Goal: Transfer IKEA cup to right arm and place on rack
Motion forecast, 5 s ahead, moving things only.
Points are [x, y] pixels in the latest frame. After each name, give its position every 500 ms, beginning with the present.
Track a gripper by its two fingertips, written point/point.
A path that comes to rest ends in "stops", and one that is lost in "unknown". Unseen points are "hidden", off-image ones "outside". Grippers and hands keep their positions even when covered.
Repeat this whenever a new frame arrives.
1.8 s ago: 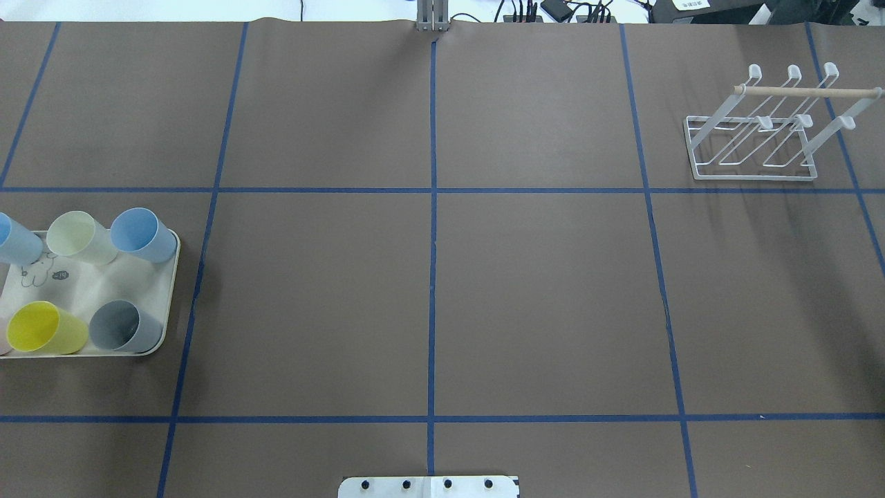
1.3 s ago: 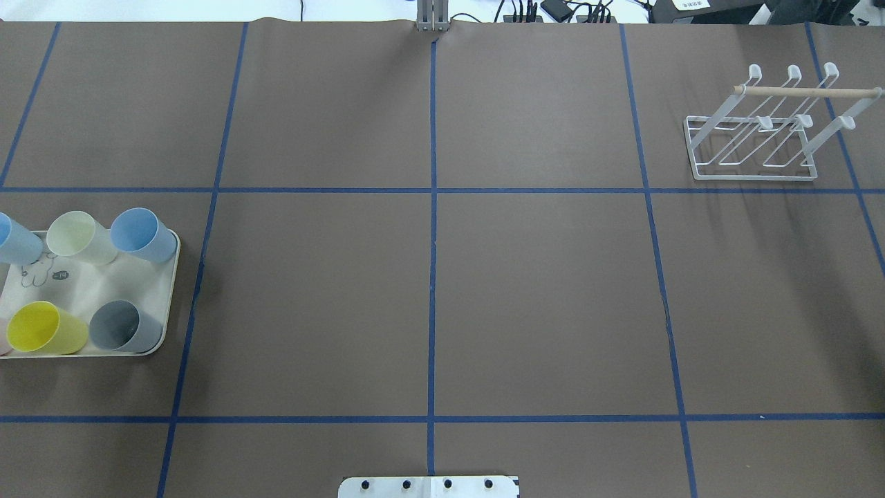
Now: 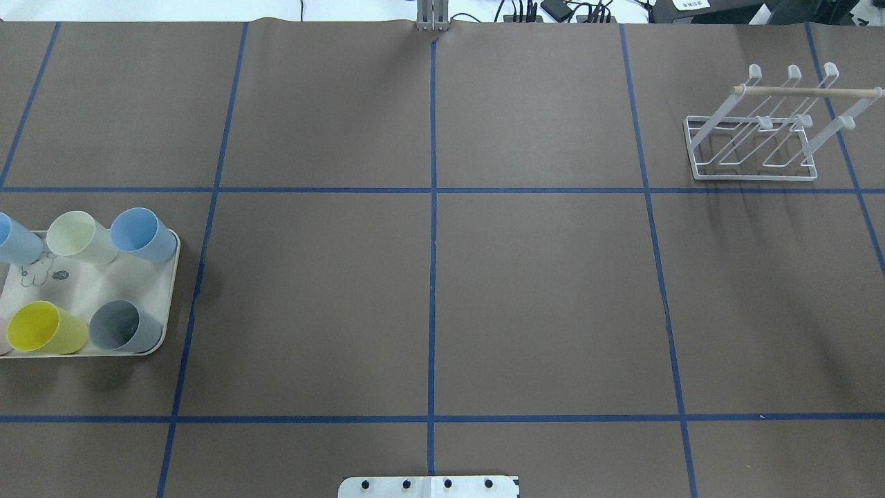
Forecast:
light blue cup: [14, 239] [14, 239] [14, 239] [14, 240] [15, 244] [16, 248] [17, 251] [3, 195] [0, 132] [95, 131] [213, 144]
robot's left gripper: outside outside outside outside outside outside outside outside outside outside [187, 126]/[188, 126]
robot's right gripper: outside [801, 187]/[860, 174] [761, 199]/[817, 187] [759, 199]/[815, 187] [759, 199]/[815, 188] [760, 199]/[816, 188] [756, 196]/[812, 184] [719, 169]/[772, 154] [670, 155]/[714, 131] [618, 178]/[654, 143] [561, 188]/[595, 146]

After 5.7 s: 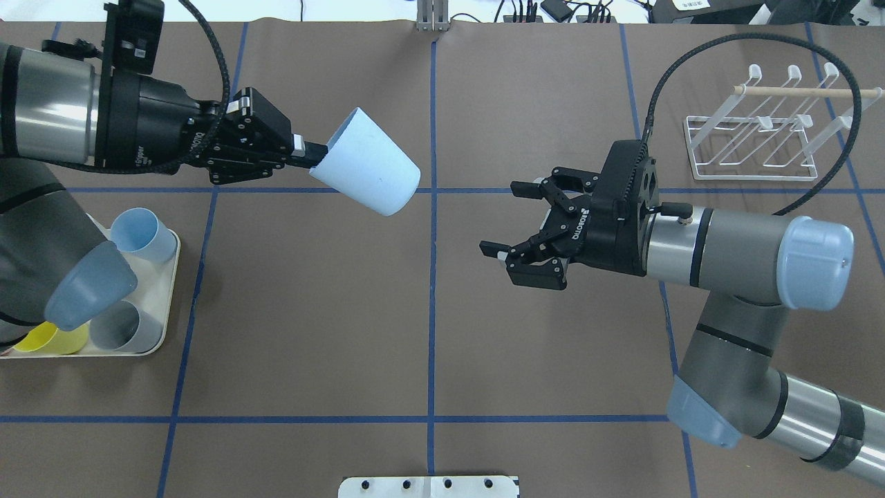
light blue cup: [366, 162] [399, 174] [434, 187] [439, 201] [445, 216] [447, 221] [444, 221] [444, 221] [444, 219] [447, 219] [466, 206]
robot's left gripper: [321, 158]/[322, 157] [366, 176]/[367, 175] [391, 187]/[392, 186] [396, 196]/[397, 195] [405, 214]/[406, 213] [406, 217]/[407, 216] [405, 218]/[406, 217] [404, 219]/[405, 218] [404, 219]/[405, 218] [402, 221]/[409, 215] [357, 208]/[388, 182]
robot's right gripper: [485, 242]/[512, 188] [455, 274]/[481, 214] [447, 277]/[473, 216] [447, 275]/[473, 214] [447, 273]/[473, 212] [444, 272]/[470, 212] [444, 268]/[468, 213] [443, 267]/[467, 214] [443, 261]/[462, 217] [445, 261]/[464, 218] [451, 257]/[470, 214]

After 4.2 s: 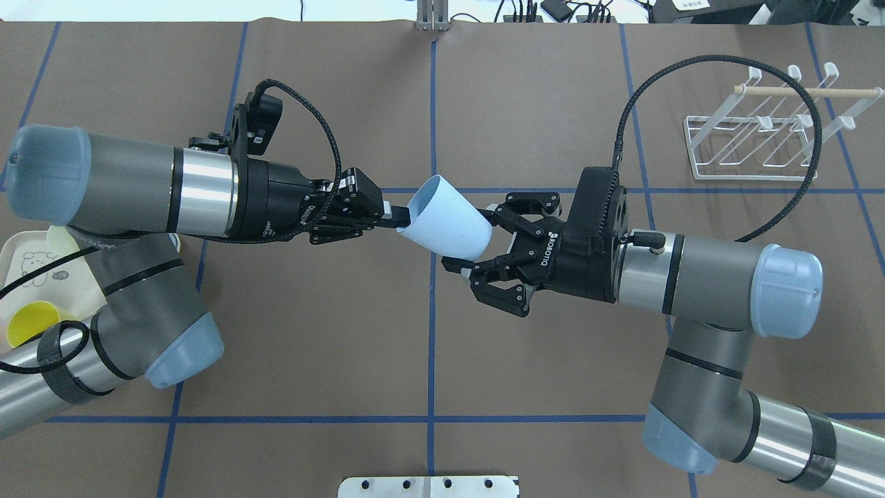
light blue cup: [445, 219] [448, 219] [487, 190] [590, 137] [730, 87] [832, 37] [845, 20] [830, 35] [817, 56] [813, 63] [802, 72]
robot's left gripper: [405, 219]/[406, 218] [389, 222]/[410, 206] [308, 182]/[339, 154] [237, 167]/[265, 152] [172, 173]/[201, 175] [158, 175]/[188, 180] [156, 178]/[186, 184] stops
robot's right gripper: [444, 261]/[463, 218] [446, 261]/[465, 218] [472, 238]/[492, 198] [597, 170]/[618, 137] [731, 124]/[749, 86] [863, 58]/[867, 10] outside [872, 40]/[855, 3] [857, 60]/[839, 25] [849, 65]/[831, 31] [842, 70]/[823, 37]

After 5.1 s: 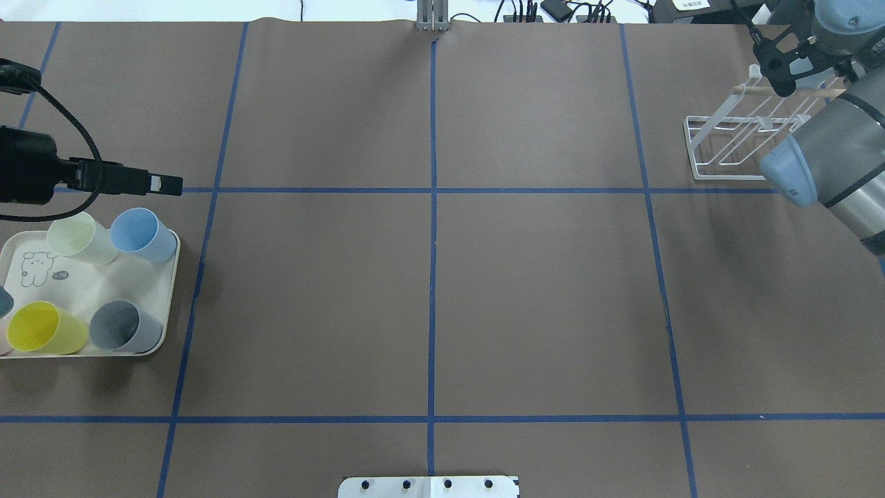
light blue cup: [798, 75] [787, 82] [782, 84] [781, 84] [781, 84] hidden hidden hidden hidden hidden hidden
cream white cup: [82, 238] [82, 238] [82, 238] [82, 238] [82, 238] [82, 238] [82, 238] [82, 238] [72, 224] [57, 204] [89, 184]
robot's left gripper: [151, 181]/[181, 187] [152, 182]/[182, 188] [152, 182]/[181, 188] [120, 173]/[150, 186] [30, 166]/[70, 189] outside/[44, 191] [20, 195]/[66, 215] [35, 207]/[74, 224] [59, 215]/[64, 217] [53, 206]/[54, 207] [19, 155]/[20, 155]
robot's right gripper: [840, 70]/[820, 38] [835, 73]/[814, 40] [837, 72]/[810, 26] [807, 59]/[794, 3] [756, 85]/[772, 24] [675, 136]/[709, 84] [645, 157]/[681, 109] [643, 159]/[680, 110] [643, 159]/[680, 110] [640, 158]/[677, 109] [623, 154]/[659, 105]

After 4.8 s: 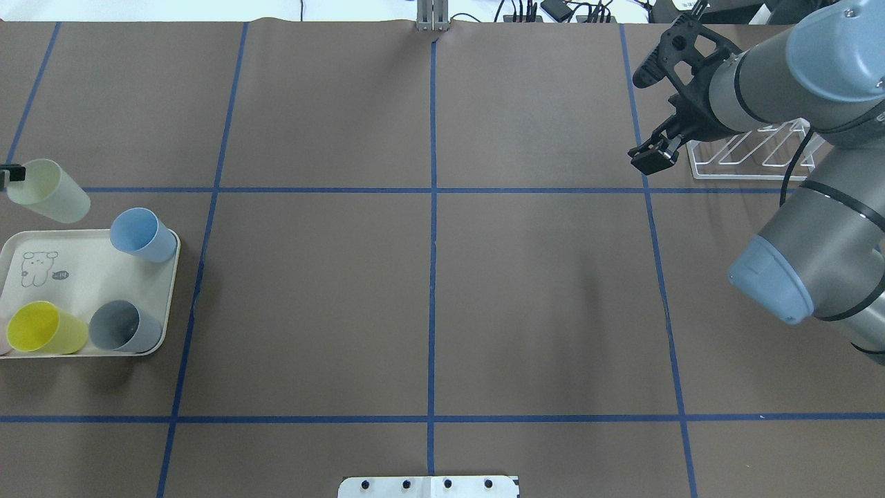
cream white cup: [48, 191] [153, 173] [257, 155] [347, 159] [400, 188] [414, 212] [421, 219] [423, 223] [422, 225] [425, 218] [452, 192]
robot's left gripper: [22, 175]/[23, 175] [43, 124]/[44, 124] [175, 121]/[176, 120] [326, 171]/[327, 169] [357, 189]/[358, 188] [371, 211]/[372, 210] [378, 219]/[379, 218] [381, 222]/[382, 221] [382, 222]/[382, 221] [370, 228]/[388, 211] [303, 213]/[342, 187]
robot's right gripper: [634, 156]/[670, 108] [589, 160]/[627, 113] [519, 193]/[556, 147] [456, 245]/[491, 192] [428, 275]/[461, 217] [419, 282]/[453, 222] [418, 282]/[451, 221] [416, 281]/[449, 221] [417, 266]/[441, 223] [419, 259]/[444, 215] [432, 248]/[456, 205]

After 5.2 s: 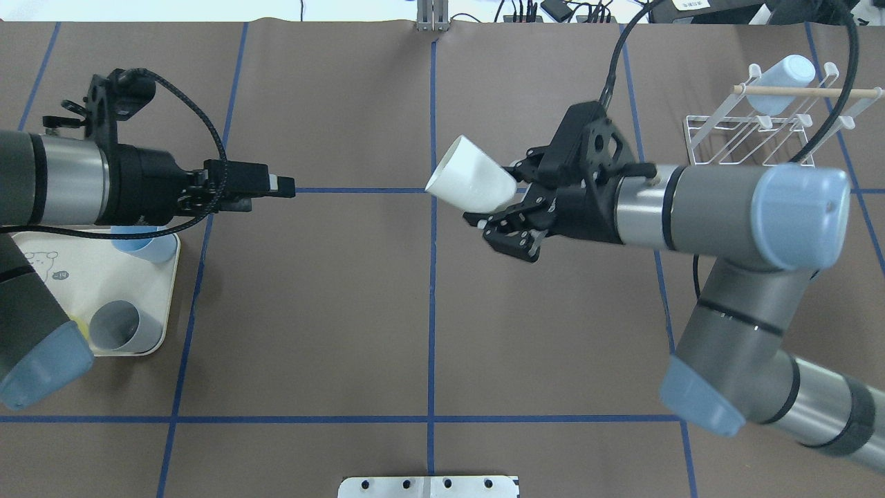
cream white cup: [470, 176] [579, 113] [678, 65] [753, 27] [780, 20] [777, 40] [765, 58] [753, 76] [744, 88] stops
robot's left gripper: [259, 203]/[298, 188] [193, 186]/[234, 190] [175, 186]/[216, 194] [176, 187]/[217, 195] [176, 188]/[217, 196] [177, 189]/[217, 196] [177, 190]/[218, 197] [177, 190]/[218, 197] [178, 191]/[218, 198] [178, 191]/[218, 198] [163, 193]/[204, 202]
robot's right gripper: [461, 223]/[484, 182] [573, 151]/[592, 113] [685, 100]/[699, 57] [780, 43]/outside [828, 14]/outside [814, 35]/[793, 2] [804, 50]/[782, 18] [798, 61]/[775, 31] [792, 69]/[767, 36] [795, 68]/[762, 26] [770, 62]/[752, 8]

